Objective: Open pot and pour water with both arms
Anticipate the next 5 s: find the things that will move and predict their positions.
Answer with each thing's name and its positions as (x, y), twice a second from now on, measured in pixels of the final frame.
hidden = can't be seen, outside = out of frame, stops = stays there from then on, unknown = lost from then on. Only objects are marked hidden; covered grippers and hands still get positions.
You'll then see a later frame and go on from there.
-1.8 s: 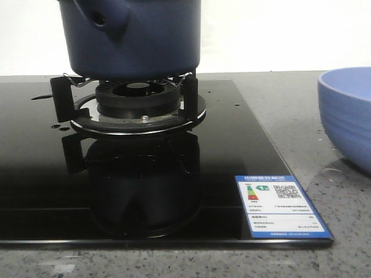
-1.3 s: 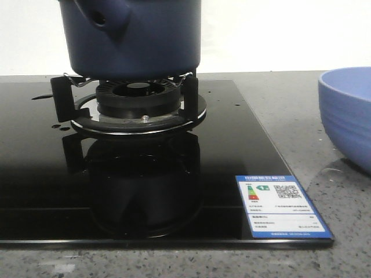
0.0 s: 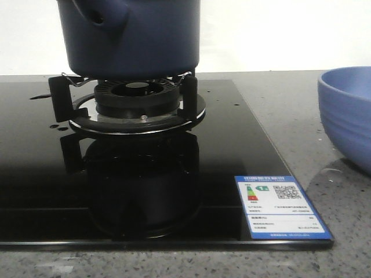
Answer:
light blue bowl: (349, 115) (349, 115) (349, 115) (349, 115) (349, 115) (349, 115) (349, 115) (349, 115) (349, 115) (346, 107) hidden

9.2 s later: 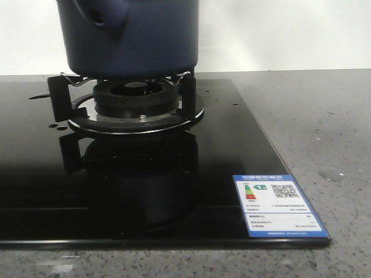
light blue bowl: hidden hidden hidden (351, 87) (351, 93) (352, 97) stops

